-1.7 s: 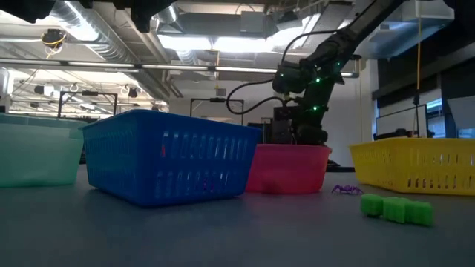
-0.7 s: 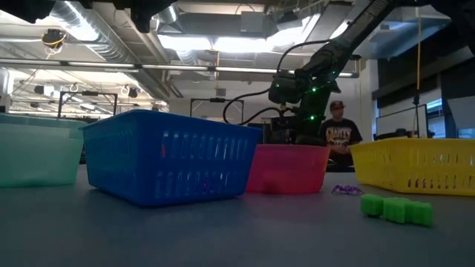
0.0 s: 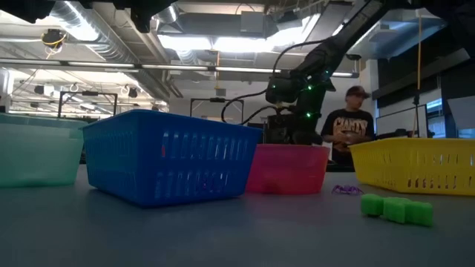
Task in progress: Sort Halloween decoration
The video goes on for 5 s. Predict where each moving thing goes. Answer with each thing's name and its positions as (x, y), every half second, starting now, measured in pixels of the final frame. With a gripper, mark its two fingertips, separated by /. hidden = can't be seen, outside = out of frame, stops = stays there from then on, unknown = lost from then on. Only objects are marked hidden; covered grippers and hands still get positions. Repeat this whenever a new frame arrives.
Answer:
small green decoration: hidden (244, 105) (212, 59) (194, 48) (191, 41) (188, 37) (180, 34) (180, 39) stops
robot's left gripper: outside outside (200, 4)/outside (199, 12)/outside (185, 19)/(185, 7) (183, 23)/(185, 19) (183, 26)/(185, 13) (178, 23)/(179, 10) (178, 33)/(180, 21) (179, 32)/(180, 26) (179, 29)/(179, 28)
robot's right gripper: (291, 172)/(290, 171) (253, 122)/(252, 125) (213, 54)/(211, 61) (192, 43)/(191, 50) (190, 36)/(189, 43) (187, 31)/(187, 39) (179, 26)/(178, 33) (179, 33)/(178, 39) stops

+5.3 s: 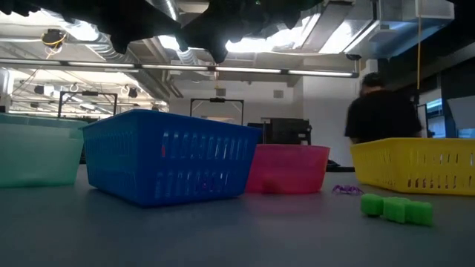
small green decoration: (181, 40) (181, 40) (181, 43) (168, 75) hidden hidden hidden hidden hidden hidden hidden
robot's left gripper: (179, 29)/(179, 29) (179, 29)/(179, 29) (179, 31)/(179, 31) (170, 64)/(170, 64) (145, 116)/(145, 116) (142, 117)/(146, 117) stops
robot's right gripper: (180, 34)/(179, 39) (180, 34)/(179, 40) (182, 33)/(182, 48) (195, 48)/(196, 61) (196, 53)/(198, 64) (207, 74)/(211, 82) (264, 125)/(268, 126) (296, 155)/(301, 154) (299, 169)/(304, 168) (299, 173)/(303, 172) (299, 173)/(302, 173)

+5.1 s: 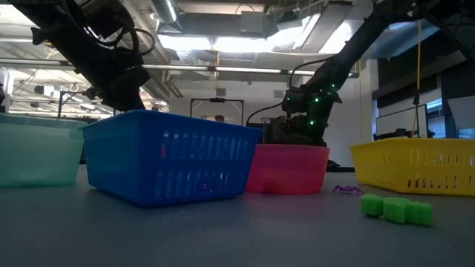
robot's left gripper: (142, 117)/(147, 118) (142, 117)/(147, 118) (142, 117)/(147, 118) (142, 117)/(147, 118) (142, 117)/(147, 117) (150, 117)/(154, 115) (178, 63)/(176, 56) (178, 22)/(171, 14) (172, 10)/(164, 1) (174, 14)/(167, 5) (174, 15)/(170, 9)
robot's right gripper: (299, 173)/(302, 173) (298, 173)/(301, 173) (298, 173)/(300, 173) (298, 173)/(299, 172) (284, 166)/(285, 166) (264, 157)/(264, 158) (222, 92)/(221, 95) (194, 18)/(192, 23) (179, 15)/(178, 20) (178, 15)/(178, 19) (175, 12)/(174, 16)

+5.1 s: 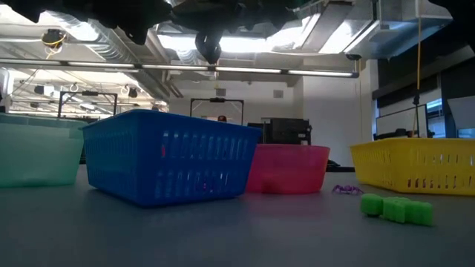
robot's left gripper: (174, 14)/(170, 9) (172, 13)/(172, 12) (172, 13)/(172, 12) (172, 12)/(172, 12) (151, 22)/(150, 21) (25, 94)/(24, 93) (39, 107)/(29, 96) stops
robot's right gripper: (175, 12)/(174, 16) (175, 11)/(174, 16) (175, 12)/(174, 16) (175, 8)/(172, 27) (181, 17)/(179, 37) outside/(170, 20) (237, 37)/(234, 61) (314, 55)/(315, 79) (377, 151)/(377, 158) (364, 197)/(367, 198) (369, 251)/(370, 243)

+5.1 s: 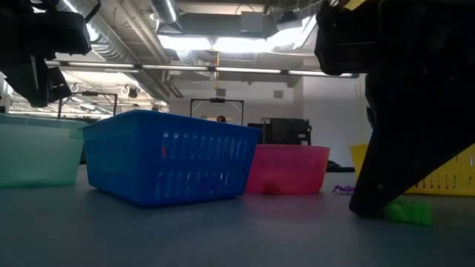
green notched foam piece: (396, 209) (396, 209) (354, 103) (177, 15) hidden hidden hidden hidden hidden hidden hidden
robot's left gripper: (41, 107)/(29, 92) (41, 107)/(29, 93) (41, 107)/(30, 93) (42, 107)/(30, 93) (52, 105)/(42, 92) (57, 104)/(47, 91) (58, 104)/(48, 90) (61, 100)/(51, 87) (92, 55)/(80, 35) (72, 46)/(54, 25) (64, 43)/(45, 21)
robot's right gripper: (371, 252)/(371, 246) (369, 230)/(368, 228) (320, 132)/(320, 135) (160, 27)/(163, 30) (142, 63)/(144, 65) (149, 107)/(152, 107) (141, 103)/(150, 108) (128, 18)/(135, 28) outside outside outside

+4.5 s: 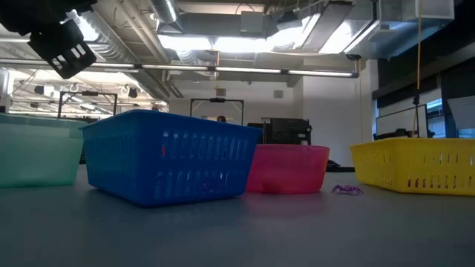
robot's left gripper: (72, 46)/(54, 25) (64, 43)/(45, 21) stops

